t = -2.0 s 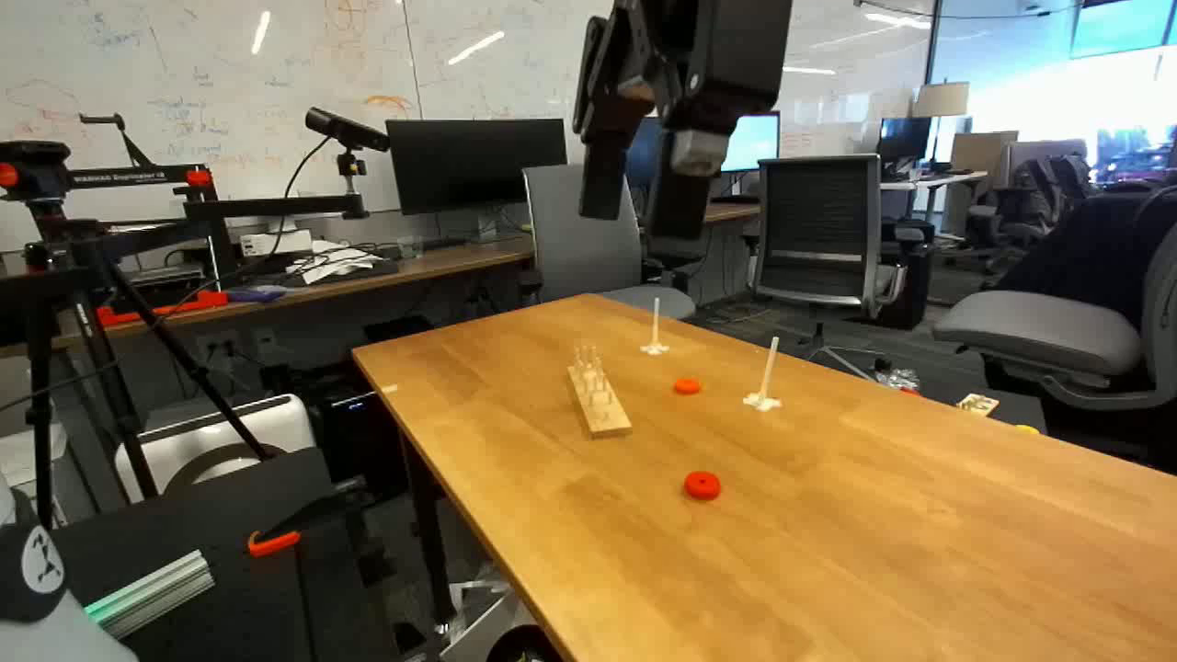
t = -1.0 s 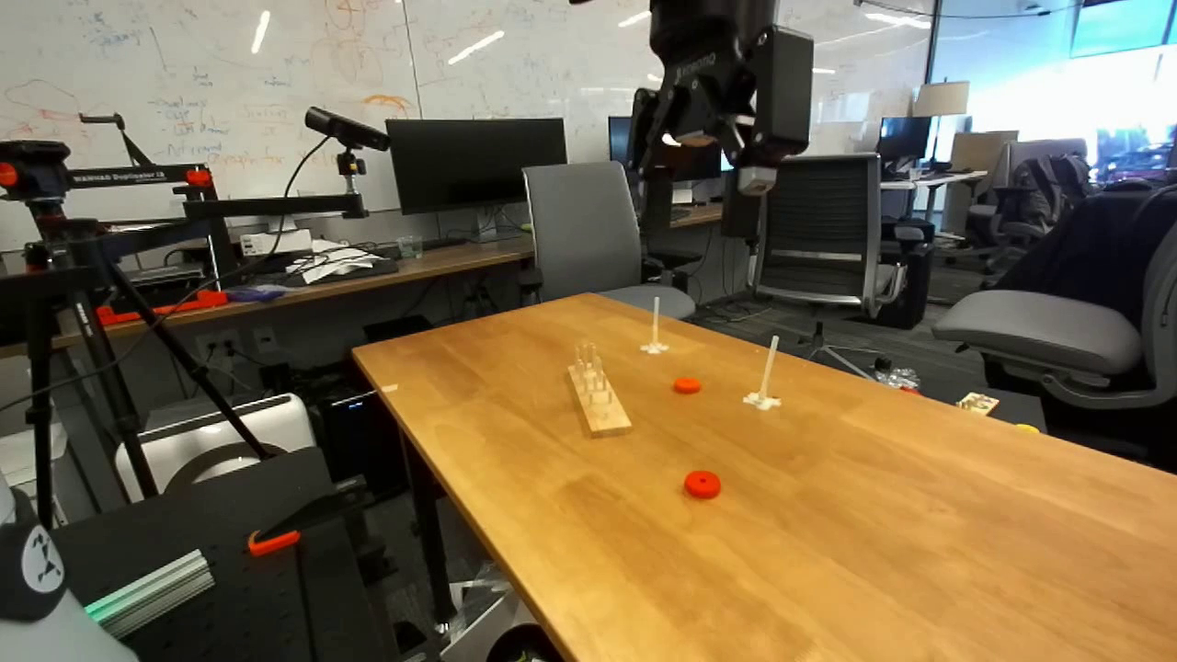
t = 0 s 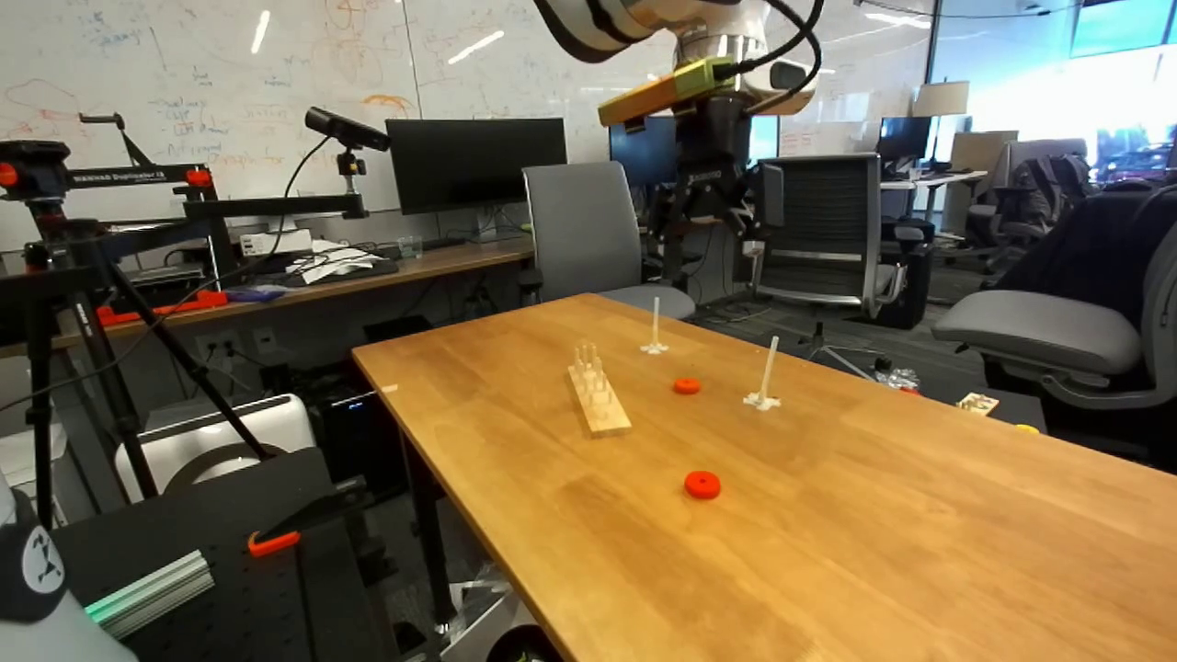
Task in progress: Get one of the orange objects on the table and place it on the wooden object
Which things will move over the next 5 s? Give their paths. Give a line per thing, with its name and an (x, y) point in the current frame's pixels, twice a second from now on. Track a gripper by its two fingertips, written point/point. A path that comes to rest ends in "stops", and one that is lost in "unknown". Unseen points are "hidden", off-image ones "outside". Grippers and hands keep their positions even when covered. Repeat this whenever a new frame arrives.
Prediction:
orange ring: (686, 386) (686, 386) (686, 386) (686, 386) (686, 386) (686, 386) (686, 386) (685, 384) (689, 371) (679, 347) (650, 341)
gripper: (743, 284)/(676, 282) (720, 306)/(665, 306) (727, 324)/(678, 322) (723, 354)/(677, 347) (714, 371)/(670, 361) (716, 383)/(672, 373) (712, 391)/(669, 380) (695, 389)/(675, 382) (704, 386)/(685, 378) (701, 344)/(683, 338) (655, 343)/(637, 338)

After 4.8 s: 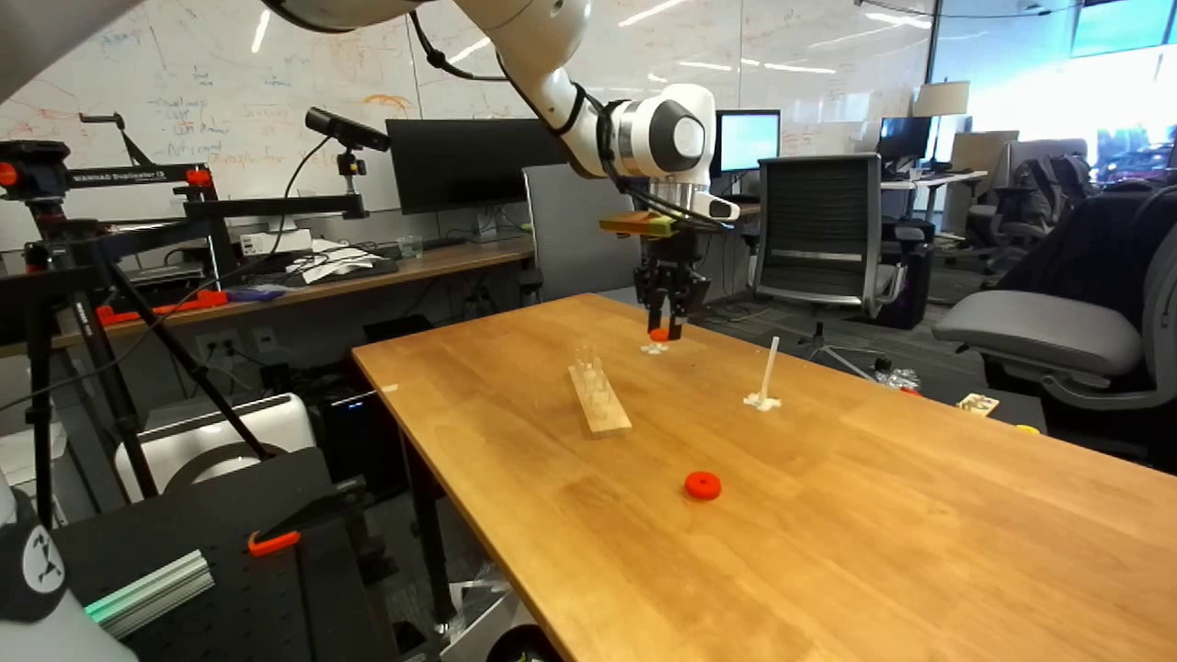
orange ring: (660, 335) (634, 351) (608, 367) (597, 380) (597, 387) (596, 385) (594, 384) (588, 387) stops
gripper: (676, 340)/(657, 335) (634, 345)/(616, 340) (621, 363)/(600, 359) (611, 388)/(590, 385) (614, 390)/(592, 388) (613, 388)/(591, 385) (611, 386)/(589, 383) (606, 390)/(584, 387) stops

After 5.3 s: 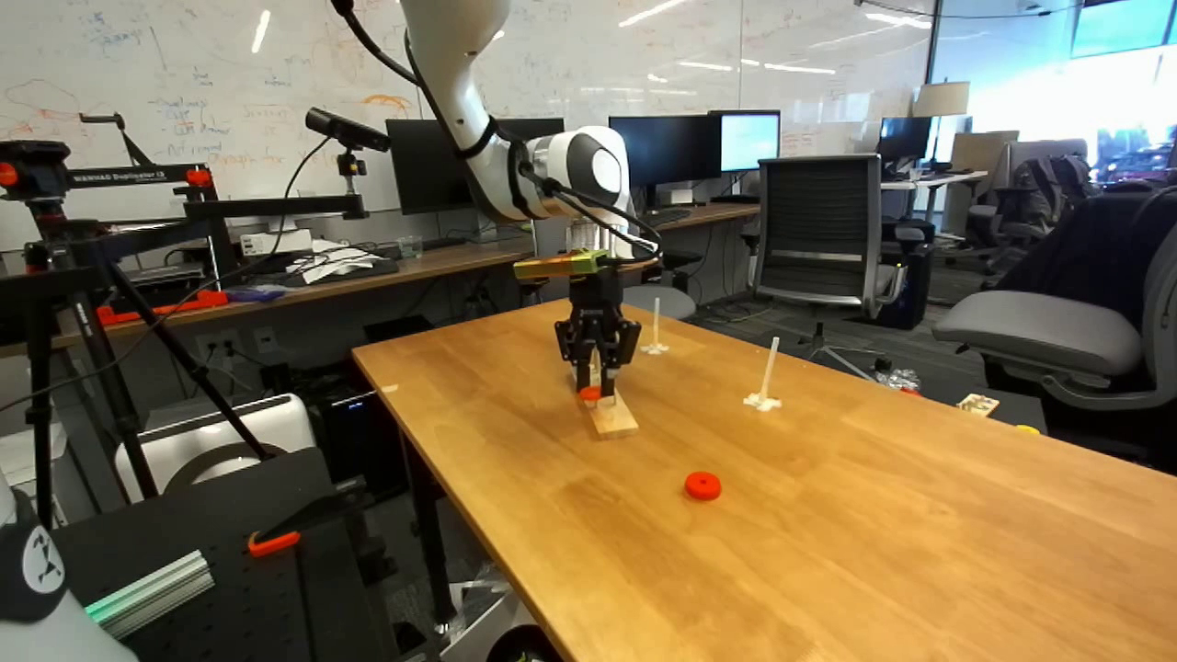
orange ring: (590, 393) (592, 392) (594, 392) (601, 393) (607, 393) (611, 400) stops
gripper: (608, 395)/(586, 393) (609, 395)/(587, 392) (611, 395)/(589, 392) (619, 396)/(598, 394) (624, 397)/(602, 394) (629, 400)/(607, 397) (635, 404)/(602, 400) (671, 357)/(622, 358) (702, 275)/(652, 285) (713, 234)/(657, 248) (725, 216)/(663, 224)

